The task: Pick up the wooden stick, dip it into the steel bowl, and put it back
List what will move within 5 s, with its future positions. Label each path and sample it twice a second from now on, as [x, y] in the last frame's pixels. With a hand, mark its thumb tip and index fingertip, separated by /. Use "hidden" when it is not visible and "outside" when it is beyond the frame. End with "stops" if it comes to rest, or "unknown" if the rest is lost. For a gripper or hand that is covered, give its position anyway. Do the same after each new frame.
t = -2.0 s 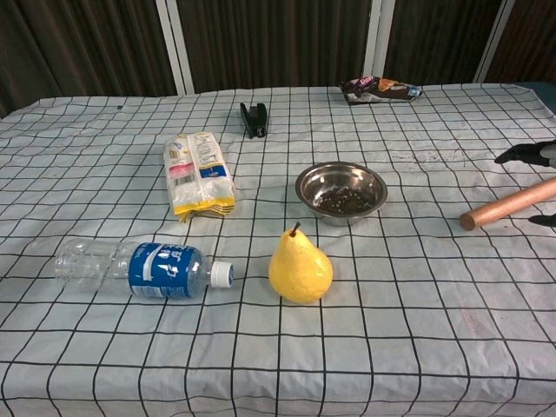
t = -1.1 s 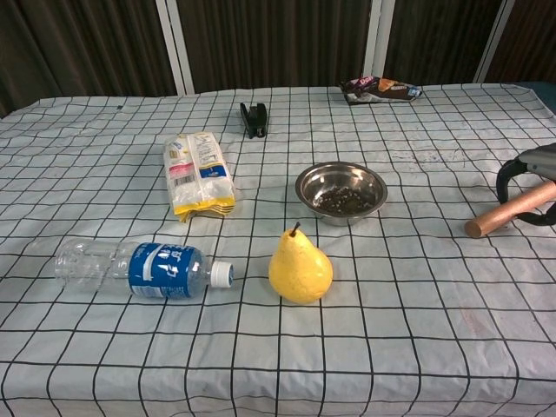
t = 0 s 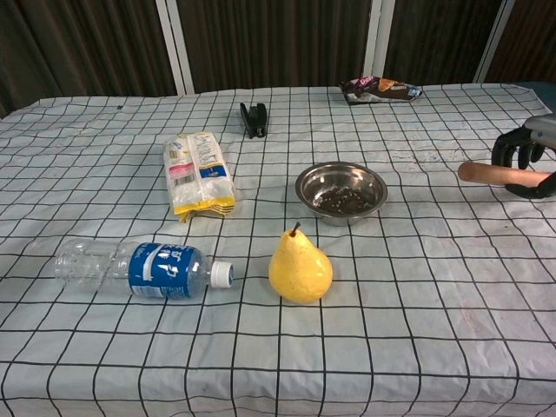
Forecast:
wooden stick: [524, 178] [508, 94] [510, 108] [507, 130] [517, 138] [522, 140] [518, 138] [524, 140] [539, 141] [543, 141] [550, 144]
black five-fingered robot hand: [506, 186]/[496, 169] [509, 90]/[504, 85] [520, 91]/[507, 89] [514, 114]/[500, 109] [538, 109]/[513, 92] [550, 94]/[518, 78] [535, 84]/[515, 79] [528, 78]/[520, 80] [531, 71]/[525, 69] [532, 71]/[526, 68] [535, 75]/[530, 73]

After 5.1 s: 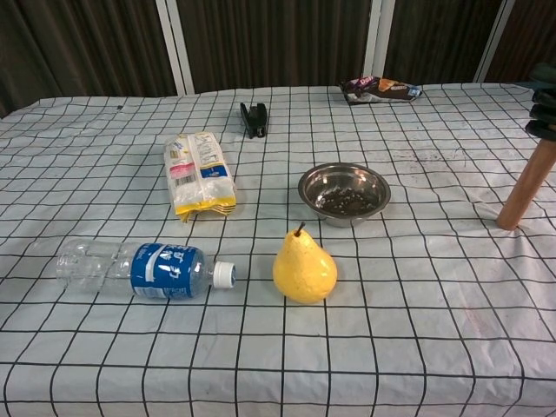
wooden stick: [552, 145] [498, 118] [402, 80] [353, 109] [347, 131] [361, 106] [365, 118] [407, 75] [493, 96] [522, 152] [514, 173]
black five-fingered robot hand: [536, 76]/[531, 74] [496, 45]/[494, 46] [412, 4]/[417, 11] [342, 60]/[357, 68] [334, 89]/[347, 95] [349, 56]/[363, 65] [354, 68]/[368, 77] [398, 23]/[410, 29] [453, 103]/[460, 95] [478, 171]/[477, 160] [476, 183]/[467, 154]

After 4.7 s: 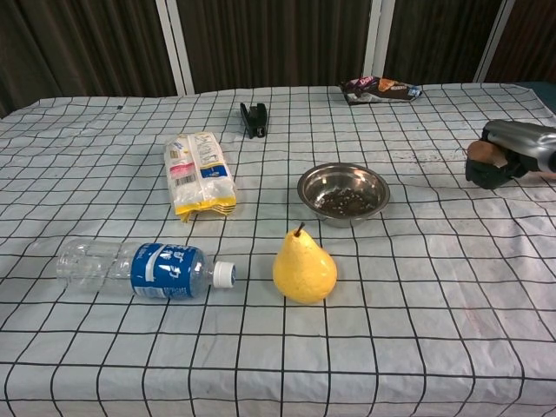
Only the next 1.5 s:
wooden stick: [524, 165] [508, 177] [479, 170] [465, 162]
black five-fingered robot hand: [478, 182]/[475, 170] [475, 183]/[462, 144] [507, 166]/[483, 104] outside

